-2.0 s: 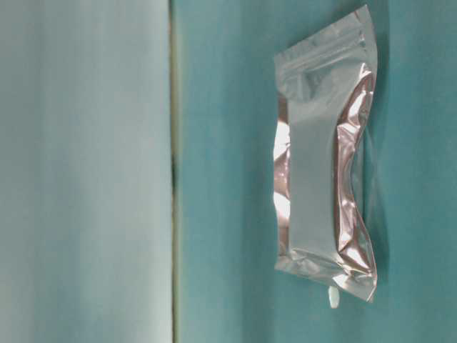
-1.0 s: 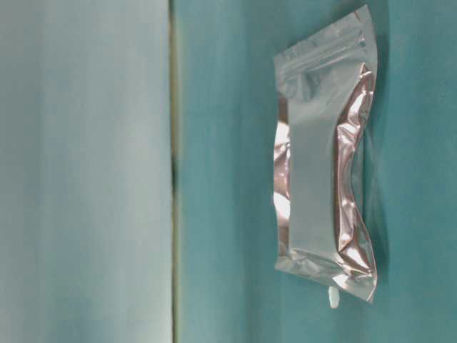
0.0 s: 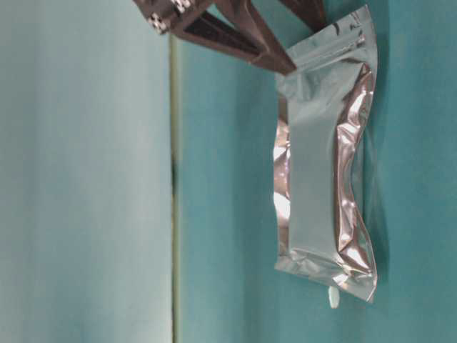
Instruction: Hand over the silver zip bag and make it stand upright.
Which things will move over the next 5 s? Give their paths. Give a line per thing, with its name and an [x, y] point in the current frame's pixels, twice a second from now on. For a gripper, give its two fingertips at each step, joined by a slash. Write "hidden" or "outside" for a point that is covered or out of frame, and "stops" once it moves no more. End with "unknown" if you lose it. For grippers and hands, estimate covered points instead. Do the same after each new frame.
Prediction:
silver zip bag: [323, 161] [323, 162] [320, 167] [307, 160] [283, 142] [222, 115] [189, 129] [190, 149] [192, 167] [195, 165] [198, 163]
left gripper: [291, 70]/[331, 44] [293, 115]/[325, 80] [308, 120]/[329, 97] [307, 108]/[312, 104] [248, 96]/[253, 94] [154, 94]/[156, 94] [122, 132]/[124, 134] [129, 153]/[130, 154] [137, 173]/[137, 173] [144, 171]/[143, 172] [151, 170]/[150, 170]

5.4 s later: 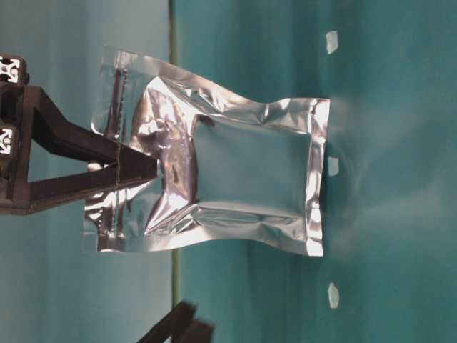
left gripper: [156, 169]/[156, 169] [158, 168]/[157, 169] [161, 169]/[159, 169] [162, 169]/[161, 170] [164, 167]/[163, 167] [166, 166]/[164, 167] [167, 166]/[165, 168] [175, 163]/[168, 168] [191, 142]/[161, 163] [105, 139]/[82, 151] [52, 60]/[41, 83]
right gripper: [206, 324]/[189, 304] [255, 251]/[224, 249] [296, 190]/[253, 200] [298, 160]/[261, 176] [286, 155]/[275, 162] stops

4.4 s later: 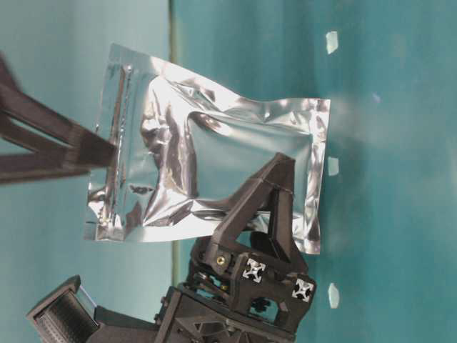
left gripper: [114, 155]/[90, 165] [60, 66]/[47, 87] [16, 29]/[14, 61] [1, 17]/[0, 34] [4, 2]/[0, 18] [7, 1]/[0, 16] [8, 1]/[0, 16] [7, 2]/[0, 16] [10, 2]/[0, 15] stops

